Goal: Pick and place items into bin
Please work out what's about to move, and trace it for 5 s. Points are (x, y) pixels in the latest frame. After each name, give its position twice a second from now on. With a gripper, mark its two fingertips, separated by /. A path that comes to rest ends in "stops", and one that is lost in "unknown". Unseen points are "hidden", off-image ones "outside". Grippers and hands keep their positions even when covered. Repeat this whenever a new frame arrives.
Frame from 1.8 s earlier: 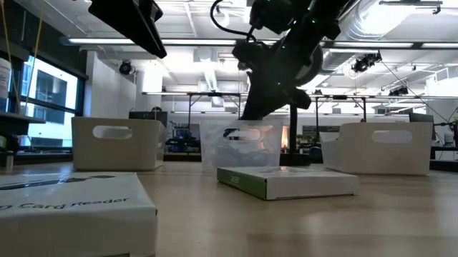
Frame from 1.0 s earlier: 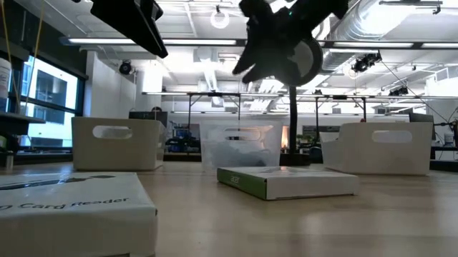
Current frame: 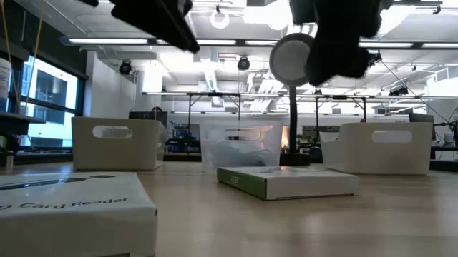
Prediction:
robot's left gripper: (197, 33)/(188, 30) (207, 67)/(195, 67) (212, 88)/(203, 79) (211, 94)/(208, 79) (219, 106)/(221, 90) (205, 143)/(214, 126) (217, 139)/(219, 130) (196, 156)/(195, 151) (193, 156)/(192, 145) (232, 125)/(235, 106) (197, 125)/(204, 100)
robot's right gripper: (310, 71)/(312, 84) (320, 112)/(329, 130) (315, 116)/(324, 132) (327, 149)/(337, 163) (320, 151)/(330, 166) (319, 148)/(328, 163) (316, 144)/(325, 160) (316, 143)/(326, 160) (315, 143)/(325, 159) (320, 143)/(328, 160) (324, 143)/(331, 159)

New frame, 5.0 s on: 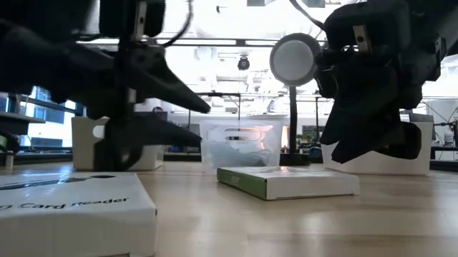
robot's left gripper: (197, 125)/(204, 100) (197, 114)/(203, 86) (192, 113)/(198, 84) (192, 115)/(199, 85) (197, 116)/(209, 82) (204, 132)/(221, 102) (216, 132)/(231, 105) (190, 152)/(211, 137) (217, 136)/(238, 119) (211, 154)/(231, 134) (214, 151)/(234, 130)
robot's right gripper: (324, 143)/(331, 159) (319, 142)/(328, 159) (348, 162)/(351, 171) (352, 152)/(343, 151) (348, 151)/(339, 150) (348, 151)/(338, 150) (350, 151)/(339, 150) (358, 169)/(344, 167) (361, 185)/(347, 182) (341, 181)/(329, 178) (329, 188)/(317, 185)

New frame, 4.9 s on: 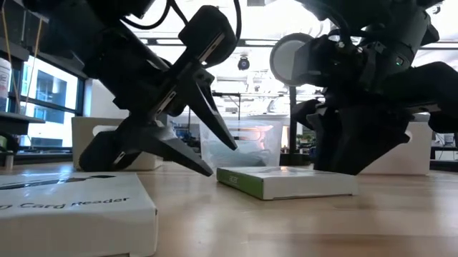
white and green Acer box: (284, 182) (279, 182) (278, 182) (275, 183) (273, 183) (269, 184) (266, 185) (266, 185) (266, 185) (265, 185) (262, 185)
robot's left gripper: (215, 151)/(234, 130) (214, 151)/(233, 130) (214, 151)/(233, 130) (213, 153)/(232, 132) (202, 161)/(223, 140) (202, 161)/(223, 140) (200, 162)/(221, 141) stops
robot's right gripper: (330, 189)/(319, 186) (332, 191)/(322, 188) (320, 161)/(310, 161) (314, 162)/(303, 162) (314, 174)/(303, 173) (319, 191)/(307, 190) (317, 170)/(306, 170) (305, 154)/(293, 156) (297, 160)/(286, 161) (292, 159)/(282, 161) (288, 171)/(279, 173)

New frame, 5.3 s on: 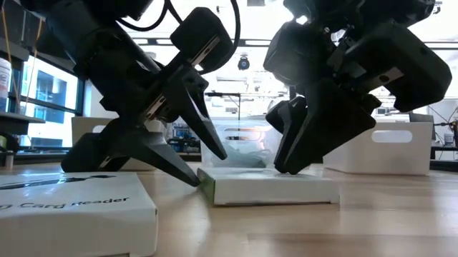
white and green Acer box: (265, 185) (261, 187) (263, 186) (269, 185) (274, 184) (278, 183) (282, 183) (291, 183) (307, 182) (317, 181) (319, 180)
robot's left gripper: (205, 158)/(226, 137) (177, 172)/(201, 150) (179, 170)/(203, 148) (186, 168)/(209, 145) (189, 167)/(212, 145) (193, 164)/(216, 143) (207, 156)/(228, 134) (206, 156)/(228, 134) (211, 153)/(232, 132) stops
robot's right gripper: (293, 179)/(284, 179) (298, 195)/(288, 194) (300, 200)/(291, 198) (311, 206)/(302, 205) (312, 209)/(304, 207) (318, 211)/(310, 208) (324, 214)/(316, 211) (336, 214)/(328, 212) (341, 202)/(336, 201) (338, 157)/(332, 158) (348, 163)/(344, 163)

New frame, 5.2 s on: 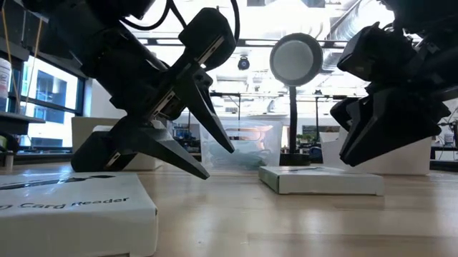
robot's left gripper: (211, 153)/(232, 132) (217, 149)/(237, 128) (223, 143)/(244, 126) (234, 155)/(255, 137) (264, 163)/(288, 143) (264, 164)/(312, 122) stops
robot's right gripper: (348, 162)/(343, 162) (349, 177)/(344, 176) (350, 187)/(345, 186) (348, 187)/(344, 187) (353, 191)/(349, 190) (352, 193)/(348, 193) (349, 168)/(347, 167) (338, 160)/(336, 160) (343, 176)/(341, 175) (347, 187)/(345, 186) (354, 193)/(353, 193)

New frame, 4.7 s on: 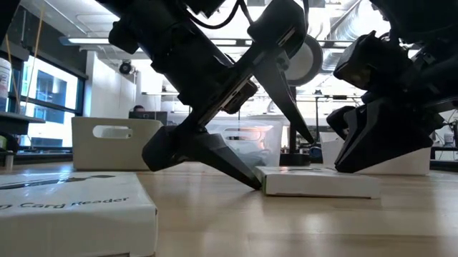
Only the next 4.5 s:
white and green Acer box: (314, 181) (323, 176) (324, 179) (325, 182) (326, 183) (325, 183) (324, 183) (324, 183) (326, 182) (334, 176)
robot's left gripper: (266, 163)/(311, 122) (265, 163)/(311, 122) (266, 163)/(311, 123) (265, 163)/(311, 123) (265, 163)/(311, 123) (265, 163)/(310, 123) (265, 163)/(310, 124) (266, 163)/(311, 123) (267, 162)/(311, 123) (279, 153)/(323, 110)
robot's right gripper: (350, 189)/(347, 189) (357, 196)/(355, 195) (356, 195)/(354, 195) (347, 165)/(346, 165) (345, 162)/(343, 162) (343, 160)/(341, 160) (346, 170)/(344, 170) (352, 185)/(350, 185) (354, 191)/(353, 191) (359, 199)/(359, 199)

